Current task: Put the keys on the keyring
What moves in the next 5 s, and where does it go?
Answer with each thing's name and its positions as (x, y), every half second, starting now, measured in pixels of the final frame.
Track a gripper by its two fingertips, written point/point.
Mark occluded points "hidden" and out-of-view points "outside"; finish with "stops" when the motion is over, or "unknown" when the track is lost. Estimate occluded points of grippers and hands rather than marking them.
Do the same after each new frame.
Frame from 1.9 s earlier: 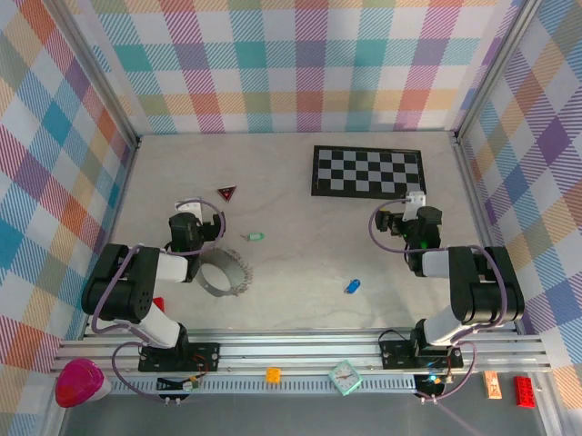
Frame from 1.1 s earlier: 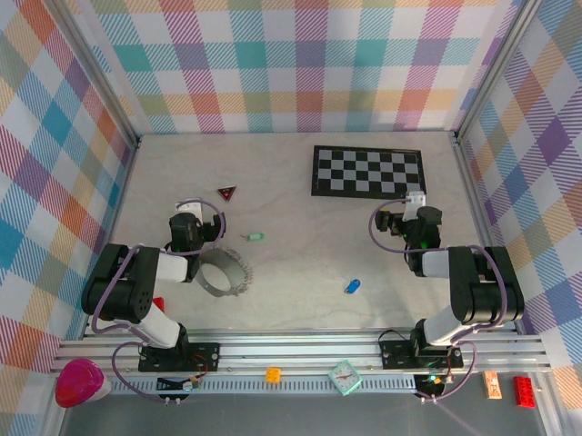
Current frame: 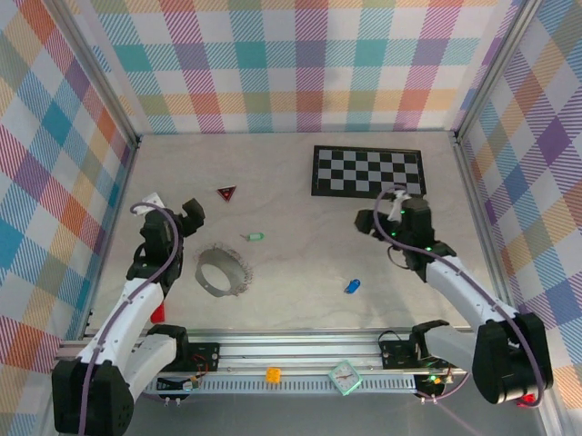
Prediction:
large metal keyring with small rings: (224, 271) (224, 271) (224, 271) (224, 271) (224, 271) (224, 273) (224, 274) (227, 278) (232, 282) (236, 282) (239, 281)
robot's left gripper: (160, 220)/(189, 203) (179, 261)/(202, 241) (152, 278)/(174, 251) (138, 287)/(158, 259) (136, 288)/(156, 260) (136, 288)/(155, 260) (136, 288)/(155, 260) (136, 290)/(155, 262) (170, 285)/(186, 263) (199, 291)/(211, 277) (210, 292)/(220, 284)
robot's right gripper: (358, 216)/(377, 221) (280, 265)/(292, 262) (229, 288)/(240, 280) (225, 288)/(233, 281) (229, 294)/(235, 288) (231, 293)/(235, 289) (232, 296)/(236, 292) (234, 295)/(234, 295) (258, 285)/(258, 285) (269, 283)/(274, 280) (282, 268)/(294, 262)

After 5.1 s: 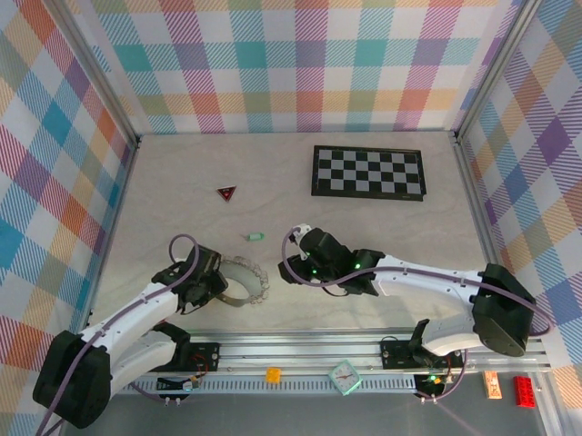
large metal keyring with small rings: (240, 281) (254, 277) (261, 275) (260, 275) (260, 275) (260, 275) (262, 273) (274, 272) (280, 272) stops
robot's left gripper: (210, 292)/(221, 284) (243, 289)/(254, 283) (221, 268)/(236, 260) (212, 267)/(227, 259) (208, 267)/(222, 258) (206, 267)/(220, 259) (208, 255)/(225, 249) (251, 243)/(259, 245) (277, 256)/(280, 258) (289, 260)/(290, 262) (297, 255)/(298, 258)
robot's right gripper: (282, 267)/(293, 261) (286, 273)/(296, 269) (280, 278)/(289, 274) (282, 283)/(289, 279) (283, 283)/(287, 281) (285, 282)/(285, 282) (284, 275)/(284, 275) (298, 267)/(298, 267) (305, 267)/(305, 267) (303, 258)/(303, 258) (303, 258)/(303, 258)

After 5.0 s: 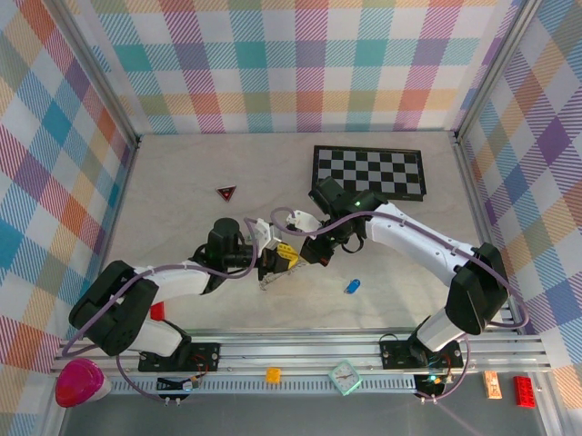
large metal keyring with small rings: (284, 272) (286, 275) (289, 275) (295, 272) (299, 270) (303, 271) (303, 271) (301, 270) (303, 270) (302, 276) (295, 275)
robot's right gripper: (303, 258)/(303, 258) (301, 256)/(301, 256) (298, 255)/(298, 255) (305, 247)/(312, 233) (309, 263)/(311, 256) (305, 255)/(306, 250) (303, 257)/(304, 253) (301, 256)/(301, 256) (305, 253)/(305, 253) (303, 262)/(303, 262) (302, 262)/(302, 262)

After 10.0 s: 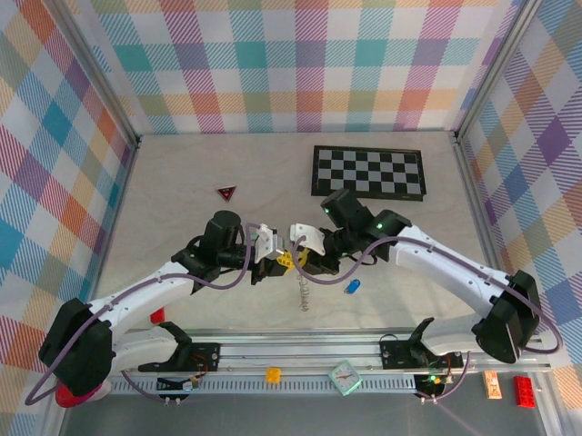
robot's left gripper: (296, 265)/(296, 265) (298, 263)/(298, 263) (298, 263)/(298, 263) (299, 263)/(299, 263) (299, 263)/(299, 263) (299, 262)/(299, 262) (299, 263)/(299, 263) (298, 255)/(299, 266) (282, 248)/(287, 261) (294, 260)/(295, 268) (295, 265)/(296, 268)

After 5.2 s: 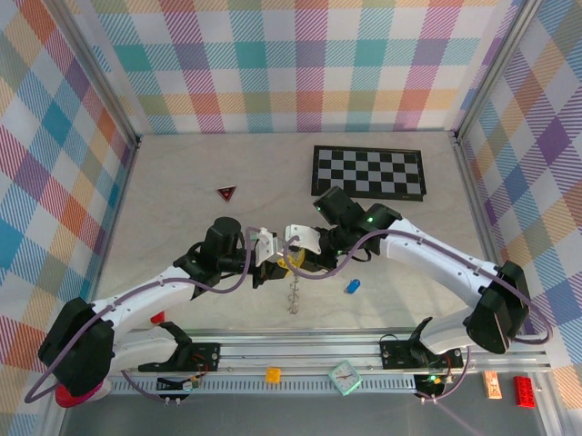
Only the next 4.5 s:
large metal keyring with small rings: (295, 281) (298, 280) (299, 280) (301, 278) (300, 279) (299, 280) (298, 281) (297, 278) (295, 271) (295, 269)
robot's left gripper: (296, 267)/(296, 267) (298, 266)/(298, 266) (299, 265)/(299, 265) (298, 262)/(299, 268) (299, 261)/(299, 266) (299, 264)/(299, 265) (297, 265)/(297, 265) (296, 262)/(296, 262) (295, 255)/(295, 255) (295, 251)/(295, 251)
robot's right gripper: (299, 266)/(299, 265) (308, 273)/(309, 264) (302, 267)/(303, 260) (302, 266)/(302, 266) (301, 265)/(301, 265) (301, 267)/(301, 267) (306, 267)/(308, 256) (342, 257)/(353, 255) (351, 281)/(366, 282) (345, 289)/(357, 290)

